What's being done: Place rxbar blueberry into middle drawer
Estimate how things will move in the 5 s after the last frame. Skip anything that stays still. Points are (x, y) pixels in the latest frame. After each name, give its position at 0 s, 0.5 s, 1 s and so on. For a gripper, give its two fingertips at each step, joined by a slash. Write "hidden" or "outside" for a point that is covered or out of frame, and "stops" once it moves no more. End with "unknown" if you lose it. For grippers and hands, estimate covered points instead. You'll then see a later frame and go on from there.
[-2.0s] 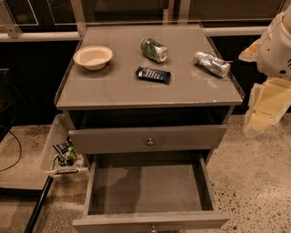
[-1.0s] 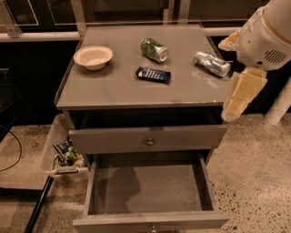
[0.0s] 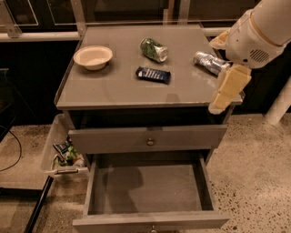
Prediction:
robot gripper with yellow fingers: (214, 111)/(210, 44) (195, 103)/(194, 40) (186, 98)/(187, 38) (179, 96)/(182, 39) (170, 94)/(175, 42) (161, 92)/(169, 47) (156, 93)/(163, 53) (152, 91)/(160, 53) (151, 90)/(159, 55) (150, 90)/(158, 58) (149, 89)/(157, 61)

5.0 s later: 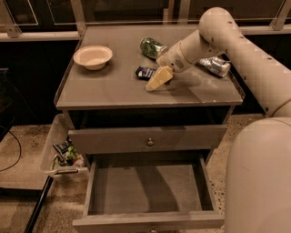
dark blue rxbar blueberry bar: (153, 75) (153, 76) (151, 78) (150, 78) (150, 78) (155, 80) (169, 86) (183, 103) (195, 131) (192, 144) (182, 151)
robot gripper with yellow fingers: (149, 89)/(157, 61) (148, 86)/(151, 68) (148, 83)/(149, 71) (148, 83)/(148, 72) (147, 83)/(148, 72) (152, 86)/(153, 73) (167, 92)/(168, 76) (180, 110)/(183, 92) (189, 137)/(194, 121) (187, 150)/(191, 134) (178, 156)/(182, 141)

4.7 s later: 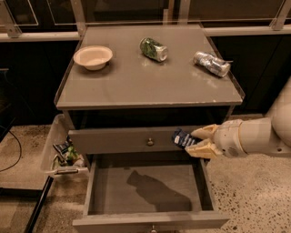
dark blue rxbar blueberry bar: (192, 144) (178, 154) (170, 165) (167, 174) (167, 174) (170, 177) (169, 180) (165, 183) (163, 184) stops
robot gripper with yellow fingers: (187, 150)/(191, 134) (173, 159)/(177, 144) (166, 170)/(169, 156) (163, 178)/(166, 165) (163, 179)/(166, 166) (167, 182)/(169, 169) (166, 186)/(168, 172) (162, 190)/(164, 175) (160, 190)/(162, 176) (160, 191)/(162, 176) (162, 197)/(165, 170)

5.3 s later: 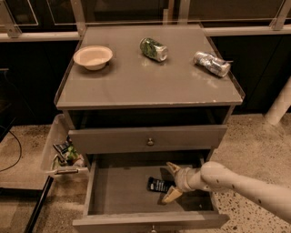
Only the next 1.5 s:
robot gripper with yellow fingers: (164, 202)/(167, 163) (173, 202)/(179, 157) (186, 204)/(191, 156) (196, 209)/(201, 156)

